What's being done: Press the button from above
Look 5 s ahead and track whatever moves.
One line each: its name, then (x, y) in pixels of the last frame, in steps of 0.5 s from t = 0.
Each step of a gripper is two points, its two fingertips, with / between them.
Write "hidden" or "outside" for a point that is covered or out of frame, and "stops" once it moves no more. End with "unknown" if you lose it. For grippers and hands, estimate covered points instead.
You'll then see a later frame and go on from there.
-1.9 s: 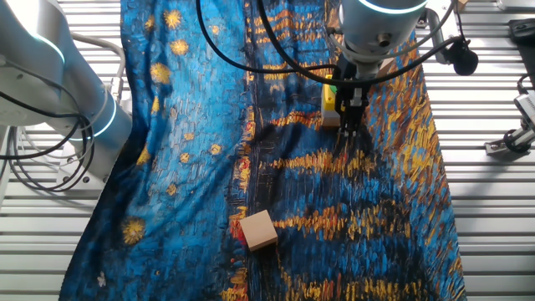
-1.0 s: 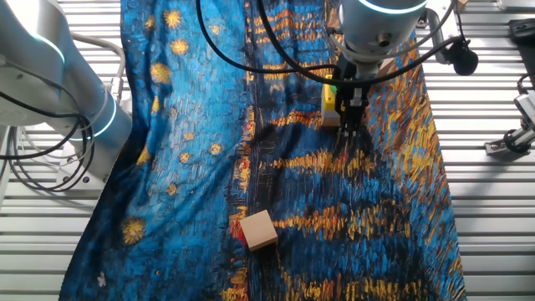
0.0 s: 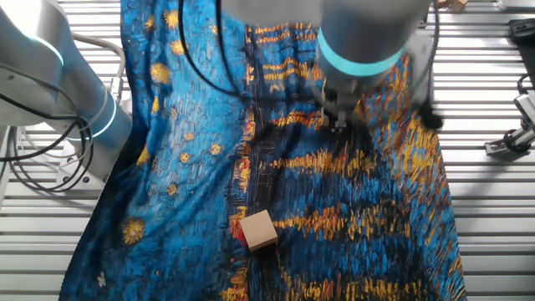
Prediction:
gripper: (333, 100)/(333, 124) (331, 105)/(331, 107) (328, 92)/(328, 92) (327, 81)/(327, 81) (324, 80)/(324, 80) (306, 92)/(306, 92) (311, 90)/(311, 90) (330, 80)/(330, 80) (359, 74)/(359, 74) (359, 67)/(359, 67) (354, 65)/(354, 65)

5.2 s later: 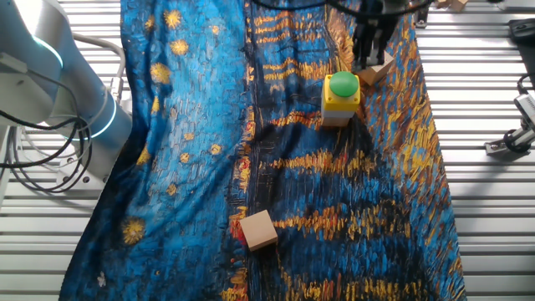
gripper: (355, 70)/(355, 70) (357, 80)/(357, 80) (359, 92)/(359, 92) (358, 90)/(358, 90) (357, 83)/(357, 83) (357, 81)/(357, 81) (364, 79)/(364, 79) (349, 83)/(349, 83) (342, 85)/(342, 85) (339, 85)/(339, 85) (335, 82)/(335, 82)

